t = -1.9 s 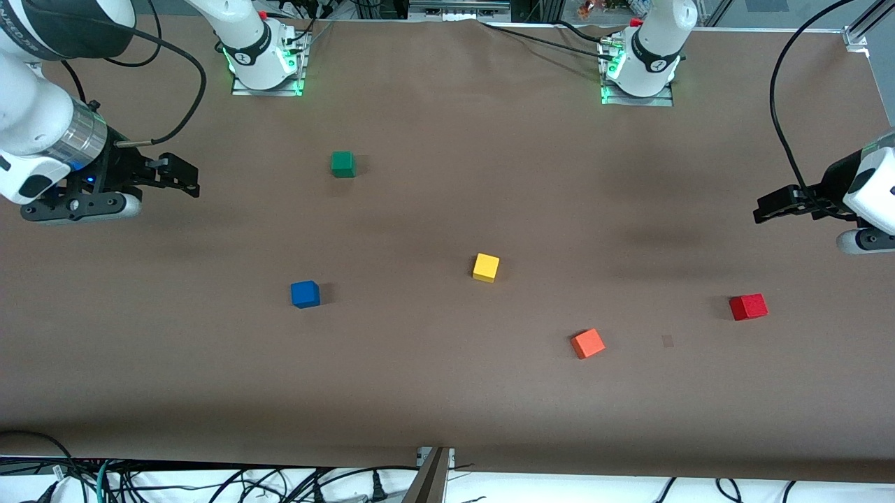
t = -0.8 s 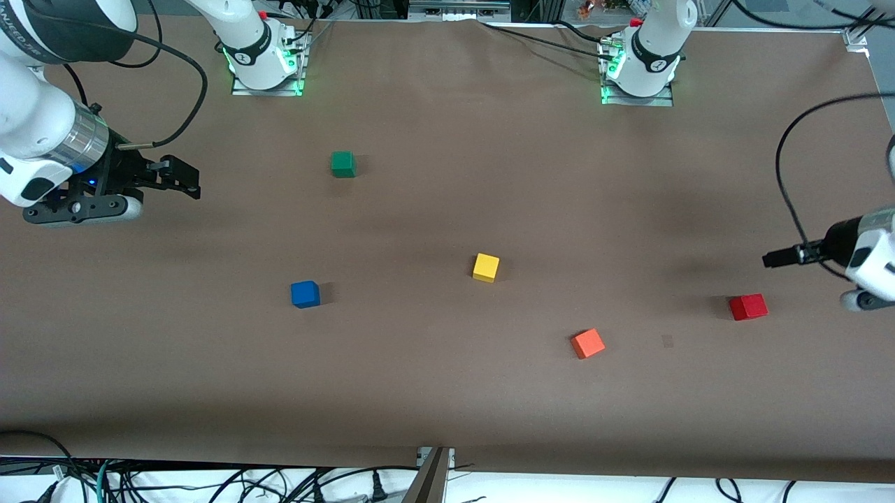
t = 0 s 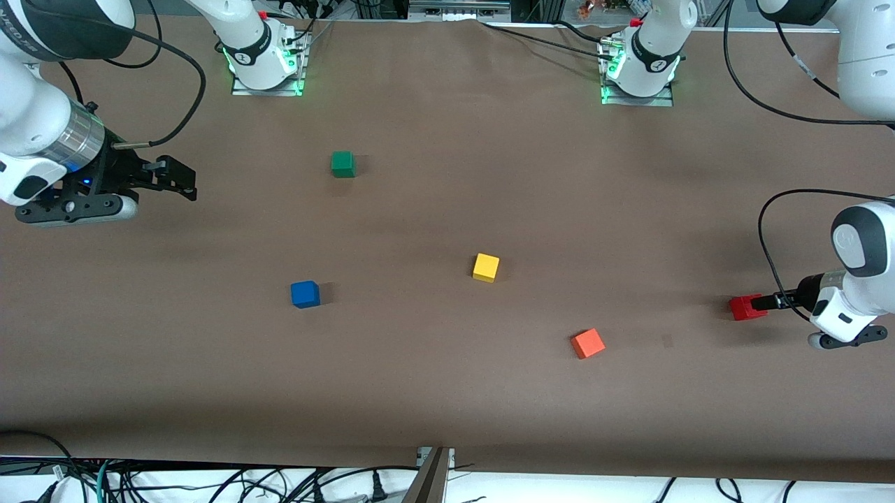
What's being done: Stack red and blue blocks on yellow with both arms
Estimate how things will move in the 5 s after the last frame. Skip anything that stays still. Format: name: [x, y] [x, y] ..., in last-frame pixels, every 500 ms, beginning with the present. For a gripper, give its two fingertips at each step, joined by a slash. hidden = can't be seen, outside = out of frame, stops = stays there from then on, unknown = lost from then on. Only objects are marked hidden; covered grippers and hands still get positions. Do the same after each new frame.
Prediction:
red block: [748, 306] [748, 306] [748, 306] [741, 314] [663, 316] [610, 312] hidden [501, 265] [492, 263] stops
robot's left gripper: [754, 304]/[792, 297] [744, 310]/[780, 304] [738, 308]/[770, 303] [737, 313]/[758, 310] [658, 317]/[681, 317] [548, 291]/[572, 296] [505, 267]/[527, 275] [490, 258]/[512, 265] [479, 254]/[501, 261] stops
robot's right gripper: [139, 202]/[192, 197] [157, 232]/[208, 227] [180, 245]/[229, 239] [242, 287]/[283, 282] [265, 297]/[305, 292] [276, 303]/[314, 298] [279, 303]/[315, 298] [282, 304]/[318, 298] stops

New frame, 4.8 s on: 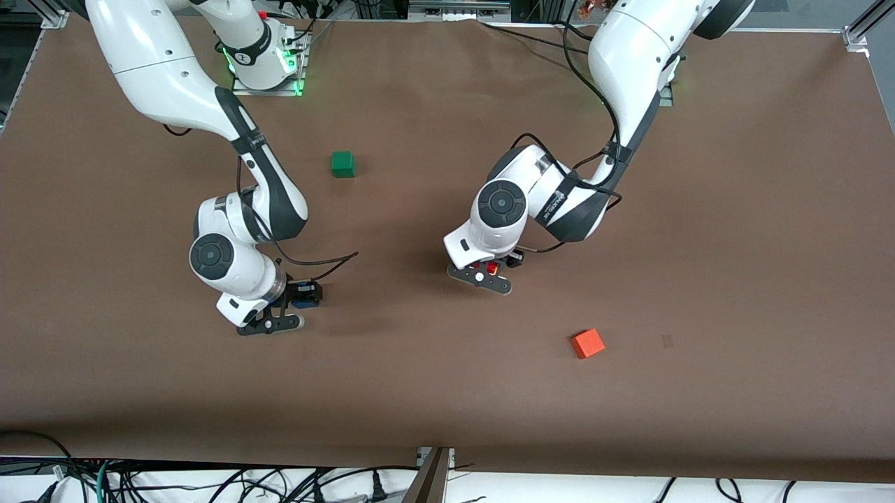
robot's left gripper: [476, 254]/[498, 261] [474, 254]/[500, 263] [482, 260]/[523, 270] [612, 311]/[663, 309] [775, 317]/[824, 300] [781, 285]/[834, 274] [798, 259]/[855, 252] [803, 228]/[863, 227] [781, 205]/[840, 205] stops
robot's right gripper: [287, 304]/[315, 300] [289, 304]/[318, 300] [291, 304]/[319, 300] [299, 299]/[328, 295] [307, 292]/[336, 288] [302, 294]/[332, 290] [305, 295]/[329, 292] [308, 295]/[327, 293] [307, 296]/[328, 293] [299, 297]/[333, 292] [298, 298]/[333, 293]

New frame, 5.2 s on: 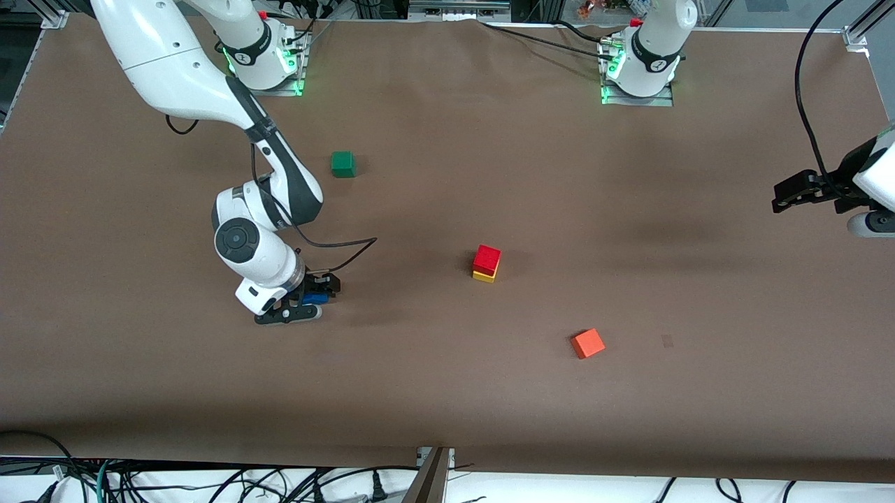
blue block: [315, 292] [302, 293] [300, 291] [312, 285] [370, 268] [428, 251] hidden hidden hidden hidden hidden
robot's right gripper: [297, 298]/[331, 294] [286, 309]/[317, 304] [290, 310]/[312, 307] [287, 304]/[309, 300] [316, 287]/[341, 285] [396, 258]/[422, 262] [464, 258]/[488, 261] [471, 266]/[495, 269] [473, 267]/[497, 270] [475, 267]/[498, 270] [467, 269]/[505, 273]

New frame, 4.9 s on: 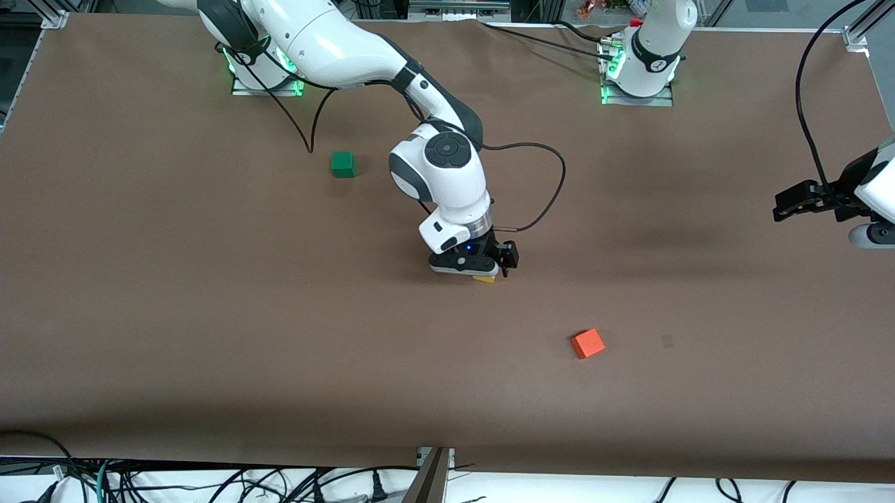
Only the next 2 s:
robot's right gripper: [468, 270]/[504, 273] [446, 276]/[488, 283] [359, 257]/[408, 264] [258, 218]/[309, 222] [186, 192]/[238, 191]

